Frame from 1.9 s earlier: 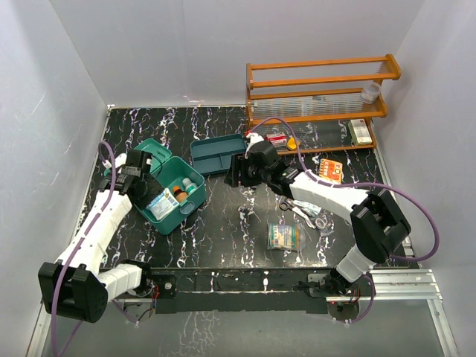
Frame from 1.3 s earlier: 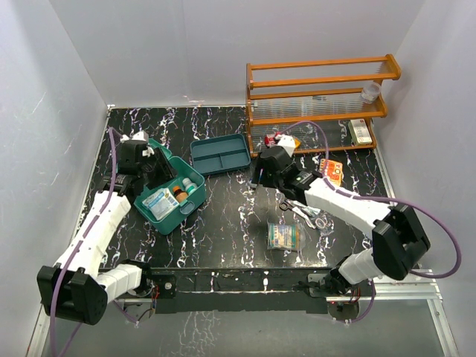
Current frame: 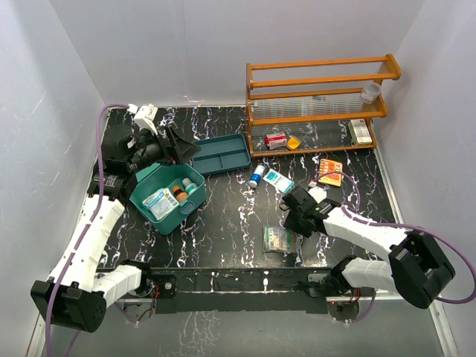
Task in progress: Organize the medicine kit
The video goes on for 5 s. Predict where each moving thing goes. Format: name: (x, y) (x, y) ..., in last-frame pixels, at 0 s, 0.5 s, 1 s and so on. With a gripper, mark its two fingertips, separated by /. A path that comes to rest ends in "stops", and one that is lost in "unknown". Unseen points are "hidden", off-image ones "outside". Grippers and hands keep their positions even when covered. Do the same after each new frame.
clear bag of colorful bandages: (281, 239) (263, 222) (254, 210) (253, 210) (250, 210) (246, 208) (241, 196) (240, 196) (240, 185) (234, 173) (212, 165)
robot's left gripper: (187, 146)/(199, 148) (187, 145)/(200, 146) (188, 145)/(200, 146) (188, 147)/(201, 148) (189, 148)/(201, 148) (192, 155)/(204, 155) (195, 161)/(206, 160) (195, 161)/(206, 160) (195, 163)/(206, 161) (196, 167)/(209, 168) (196, 166)/(205, 173)
robot's right gripper: (288, 227)/(295, 230) (265, 205)/(265, 205) (252, 186)/(265, 186) (261, 201)/(272, 204) (261, 204)/(267, 206) (262, 198)/(262, 198) (250, 189)/(260, 188) (248, 195)/(258, 197) (246, 190)/(246, 190) (240, 171)/(240, 171) (220, 160)/(220, 160)

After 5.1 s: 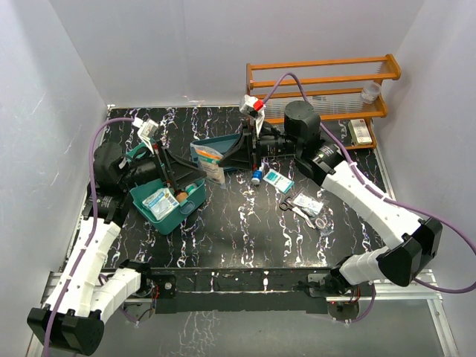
clear bag of colorful bandages: (209, 164) (207, 171) (204, 175) (193, 174) (173, 180) (165, 192) (164, 201) (163, 203) stops
robot's left gripper: (198, 166)/(205, 174) (201, 171)/(205, 179) (203, 183)/(203, 183) (197, 175)/(197, 175) (171, 183)/(171, 183) (168, 193)/(168, 193) (164, 204)/(168, 200) (152, 204)/(159, 196) (160, 203)/(167, 196) (162, 205)/(167, 201) (157, 191)/(165, 184)
robot's right gripper: (218, 162)/(218, 162) (219, 172)/(219, 172) (217, 168)/(217, 168) (223, 157)/(230, 148) (232, 165)/(242, 160) (225, 179)/(235, 177) (222, 181)/(232, 181) (223, 182)/(232, 181) (229, 180)/(239, 179) (233, 177)/(244, 176) (267, 166)/(280, 169)

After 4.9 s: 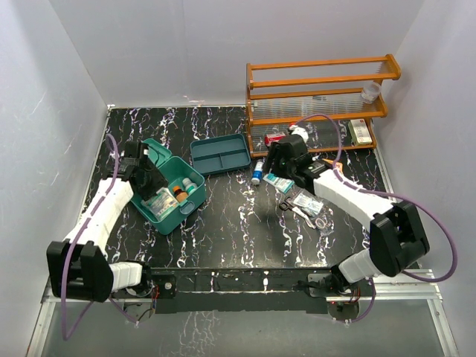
clear pouch of white pads: (307, 204) (307, 204) (307, 204) (306, 203) (299, 198) (283, 190) (259, 179) (255, 179) (255, 179) (244, 173) (213, 156)
robot's left gripper: (157, 193)/(165, 186) (160, 164)/(170, 158) (177, 151)/(184, 145) (180, 150)/(186, 145) (185, 153)/(192, 147) (217, 177)/(226, 170) (245, 188)/(255, 182) (254, 187)/(257, 185) (255, 184)/(257, 182) (251, 185)/(251, 185) (217, 162)/(217, 162)
robot's right gripper: (264, 166)/(277, 169) (311, 184)/(328, 193) (311, 184)/(330, 193) (312, 199)/(322, 204) (308, 199)/(308, 199) (283, 186)/(283, 186) (266, 184)/(266, 184) (263, 187)/(263, 187) (261, 187)/(261, 187) (266, 187)/(271, 192) (270, 176)/(277, 181)

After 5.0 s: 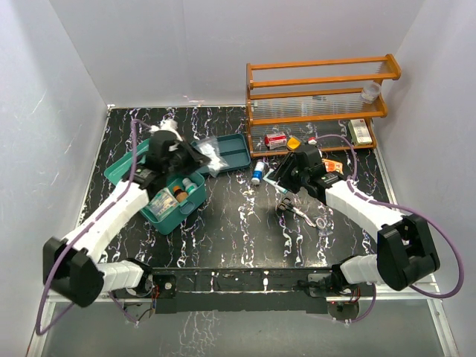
clear pouch of white pads: (211, 155) (177, 145) (168, 170) (161, 196) (160, 202) (154, 205) stops
robot's left gripper: (211, 159)/(211, 159) (174, 149)/(174, 149) (168, 176)/(168, 176) (165, 193)/(165, 193) (157, 204)/(158, 203) (141, 204)/(151, 198) (153, 203)/(156, 201) (161, 206)/(164, 204) (156, 200)/(164, 193) (162, 171)/(171, 165) (182, 163)/(191, 161)
robot's right gripper: (270, 176)/(277, 181) (268, 181)/(276, 186) (266, 183)/(273, 188) (264, 184)/(271, 189) (264, 185)/(271, 190) (263, 188)/(269, 192) (263, 188)/(269, 192) (263, 187)/(269, 192) (267, 184)/(274, 188) (280, 179)/(287, 184) (301, 190)/(312, 196)

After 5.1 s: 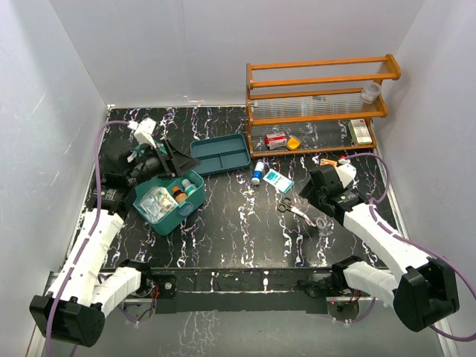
white bottle with blue label: (257, 173) (257, 173) (257, 173) (257, 173) (257, 173) (257, 173) (256, 173) (244, 166) (231, 156) (228, 157) (227, 157)
robot's left gripper: (190, 163)/(199, 162) (219, 171)/(229, 172) (221, 168)/(232, 169) (222, 168)/(233, 169) (220, 168)/(232, 167) (212, 168)/(225, 166) (211, 169)/(224, 167) (211, 156)/(225, 152) (229, 149)/(238, 149) (226, 149)/(230, 148) (228, 151)/(231, 151)
robot's right gripper: (305, 193)/(317, 201) (296, 194)/(309, 201) (278, 173)/(290, 175) (277, 178)/(287, 176) (269, 174)/(282, 173) (254, 171)/(264, 173) (255, 176)/(257, 177) (240, 165)/(243, 165) (229, 155)/(231, 154) (227, 160)/(229, 159) (226, 161)/(228, 159)

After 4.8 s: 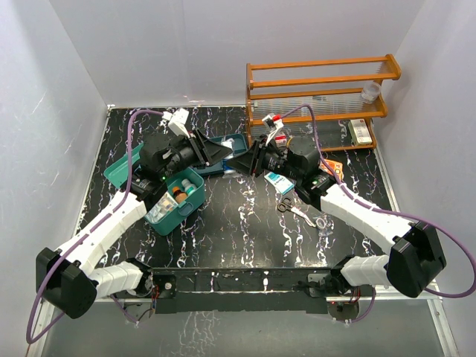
white bottle with blue label: (228, 158) (221, 156) (198, 158) (168, 174) hidden hidden hidden hidden hidden hidden (173, 185)
robot's left gripper: (227, 150)/(231, 150) (226, 152)/(228, 153) (199, 155)/(201, 156) (173, 165)/(175, 167) (181, 175)/(183, 177) (182, 178)/(183, 180) (175, 179)/(177, 181) (174, 175)/(181, 181) (170, 183)/(170, 183) (169, 189)/(169, 189) (171, 169)/(175, 171)
robot's right gripper: (227, 161)/(228, 160) (225, 161)/(232, 157) (234, 167)/(242, 163) (237, 171)/(245, 167) (234, 179)/(243, 178) (233, 182)/(242, 181) (232, 184)/(241, 183) (230, 184)/(238, 184) (229, 184)/(238, 184) (229, 184)/(238, 184) (235, 175)/(245, 175)

